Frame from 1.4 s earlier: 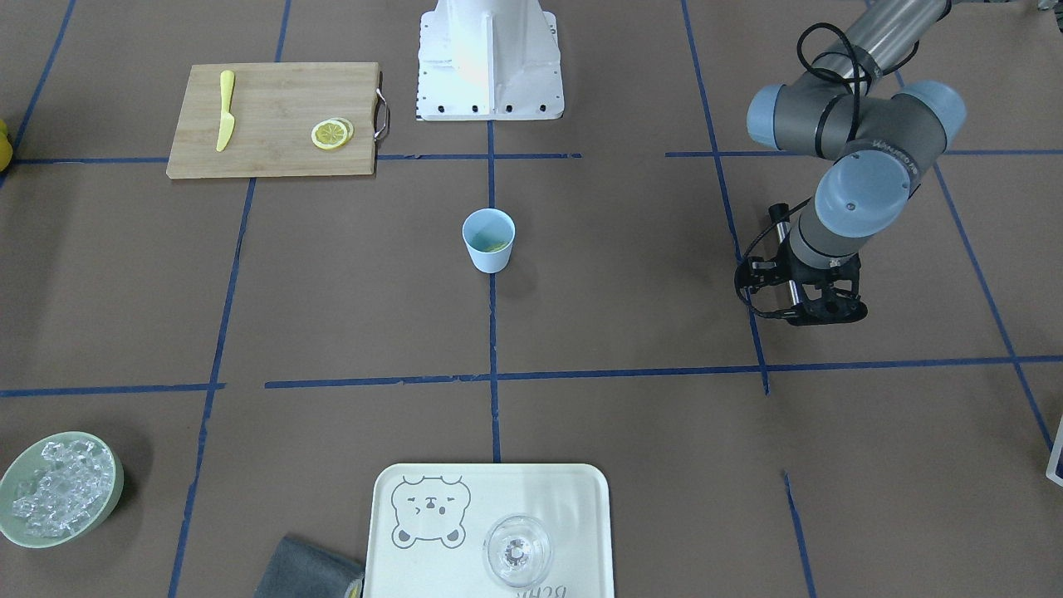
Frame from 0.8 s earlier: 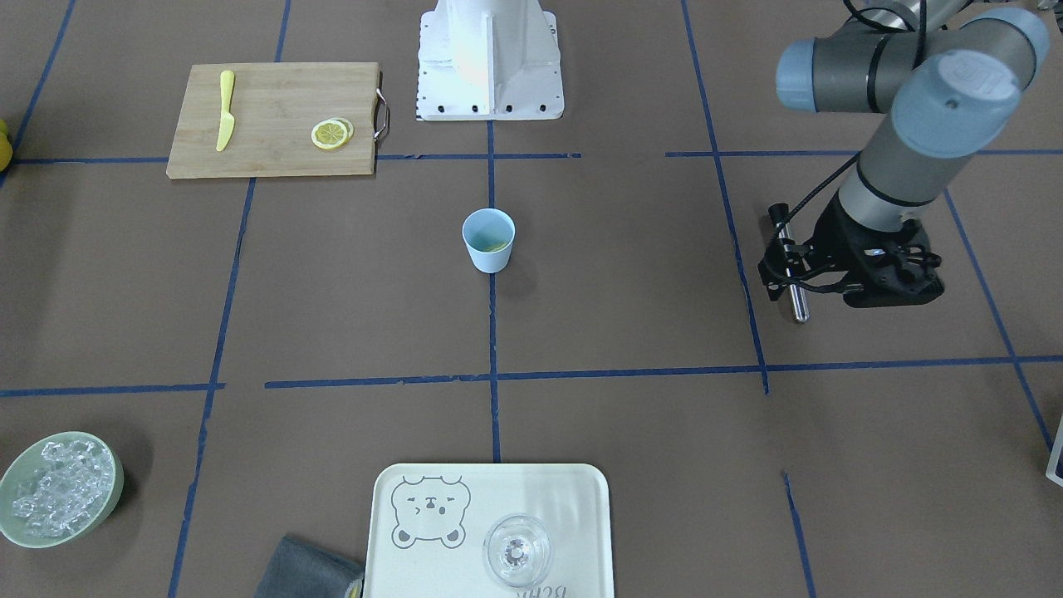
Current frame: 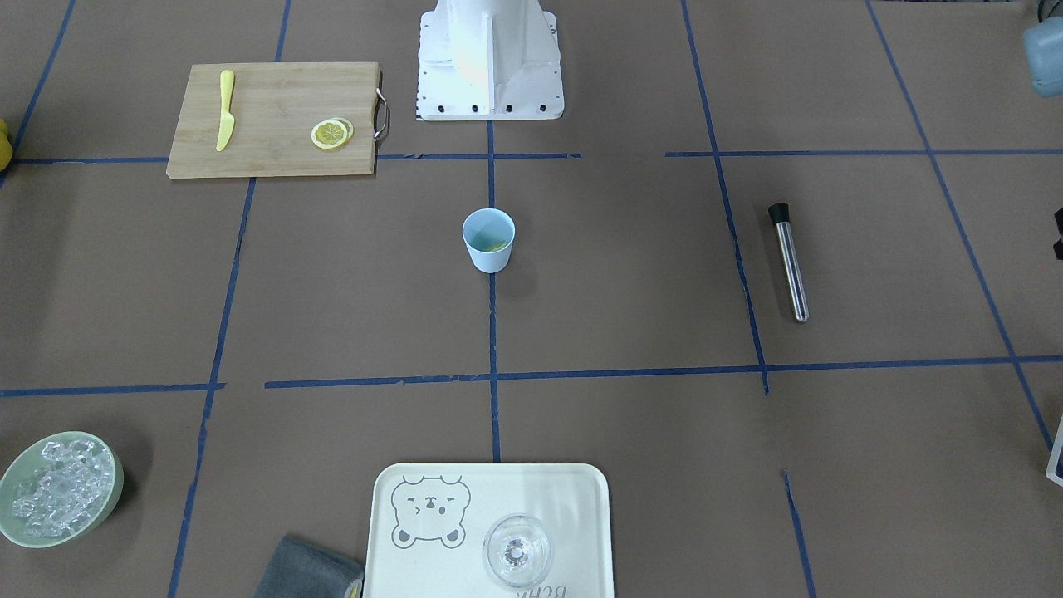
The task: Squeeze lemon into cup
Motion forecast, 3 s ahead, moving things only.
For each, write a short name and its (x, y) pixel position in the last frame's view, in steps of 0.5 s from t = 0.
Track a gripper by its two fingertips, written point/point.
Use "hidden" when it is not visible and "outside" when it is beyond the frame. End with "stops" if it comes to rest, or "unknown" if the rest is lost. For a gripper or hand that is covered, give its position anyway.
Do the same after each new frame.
robot's left gripper: outside/(1061, 254) outside outside outside outside stops

